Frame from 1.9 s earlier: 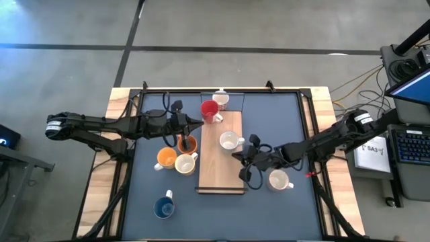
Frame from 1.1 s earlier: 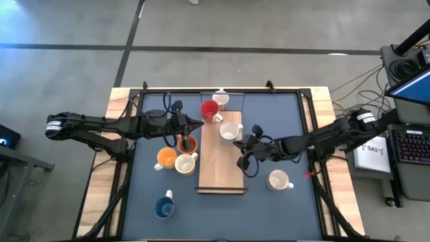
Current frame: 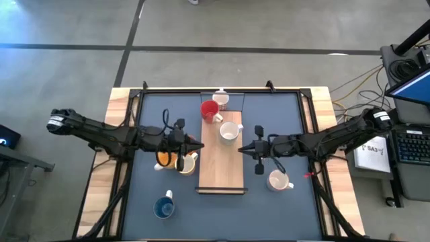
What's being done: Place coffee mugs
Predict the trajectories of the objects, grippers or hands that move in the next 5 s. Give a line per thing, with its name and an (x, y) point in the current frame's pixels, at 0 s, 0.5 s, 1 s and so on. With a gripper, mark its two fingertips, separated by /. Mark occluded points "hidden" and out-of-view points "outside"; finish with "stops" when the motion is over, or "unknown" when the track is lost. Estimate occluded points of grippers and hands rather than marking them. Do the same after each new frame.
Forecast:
robot's left gripper: (204, 145)/(204, 145) (205, 143)/(205, 143) (205, 143)/(205, 143) (198, 146)/(198, 146) (195, 146)/(195, 146) (198, 142)/(199, 145) (184, 133)/(186, 140) (186, 130)/(187, 136) (186, 134)/(187, 137) stops
robot's right gripper: (237, 151)/(237, 150) (240, 158)/(240, 158) (242, 157)/(242, 157) (246, 155)/(246, 155) stops

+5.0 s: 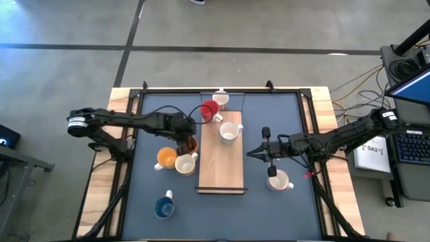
dark orange mug: (188, 145) (190, 141) (203, 135) (206, 135) (207, 136) stops
robot's left gripper: (188, 137)/(188, 137) (187, 130)/(187, 130) (197, 126)/(197, 126) (199, 127)/(199, 128) (201, 127)/(201, 128) (201, 126)/(202, 128) (201, 126)/(202, 128) (200, 124)/(201, 126) (196, 140)/(196, 140) (199, 137)/(199, 137) (199, 142)/(199, 142)

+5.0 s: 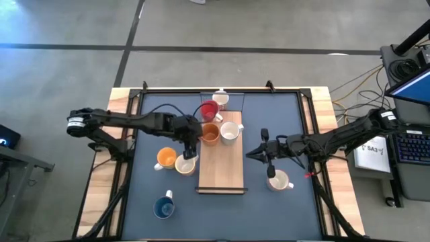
pale pink mug: (279, 181) (279, 181) (279, 181) (279, 181) (279, 181) (279, 181) (276, 179) (272, 155) (263, 115) (255, 110) (246, 110)
robot's left gripper: (199, 142)/(199, 142) (201, 151)/(201, 151) (204, 156)/(204, 156) (205, 156)/(205, 156) (208, 155)/(208, 155) (208, 155)/(208, 155) (208, 155)/(208, 155) (209, 152)/(209, 152) (209, 149)/(209, 149) stops
robot's right gripper: (245, 156)/(245, 156) (243, 157)/(243, 157) (257, 163)/(257, 163) (278, 164)/(278, 164) (284, 172)/(284, 164) (277, 174)/(277, 168) (275, 171)/(275, 171) (275, 148)/(275, 148) (270, 107)/(270, 107) (257, 101)/(257, 101) (251, 100)/(251, 100)

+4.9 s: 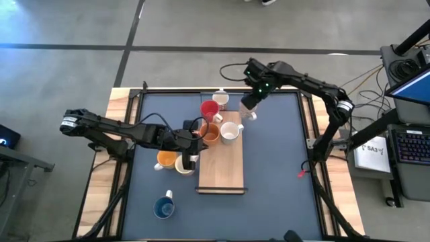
pale pink mug: (248, 110) (240, 111) (235, 112) stops
robot's right gripper: (252, 100)/(252, 100) (245, 101)/(245, 101) (241, 101)/(241, 101) (240, 102)/(240, 102) (240, 102)/(240, 102) (240, 103)/(240, 103) (240, 103)/(240, 103) (239, 104)/(239, 103) (238, 105)/(240, 103) (236, 101)/(240, 97) (252, 104)/(252, 104)

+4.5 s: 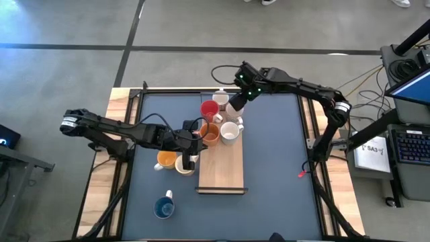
robot's left gripper: (207, 147)/(207, 147) (207, 147)/(207, 147) (207, 147)/(207, 147) (207, 148)/(207, 148) (207, 148)/(207, 148) (208, 147)/(208, 147) (205, 153)/(205, 153) (188, 157)/(188, 157) (173, 169)/(174, 169) (165, 170)/(166, 176) (165, 165)/(166, 170)
robot's right gripper: (236, 101)/(240, 97) (252, 104)/(252, 104) (241, 108)/(241, 108) (245, 104)/(245, 104) (251, 117)/(251, 117) (250, 128)/(250, 128) (249, 133)/(249, 133) stops

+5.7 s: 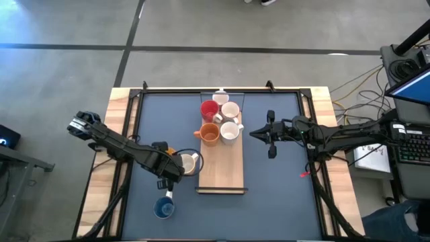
yellow mug: (167, 159) (167, 159) (165, 158) (167, 144) (191, 145) (206, 150) (208, 158) stops
robot's left gripper: (167, 164)/(168, 169) (167, 165)/(168, 167) (166, 165)/(166, 165) (169, 152)/(169, 152) (196, 151)/(196, 151) (204, 165)/(204, 165) (207, 168)/(207, 168) (208, 166)/(208, 166) stops

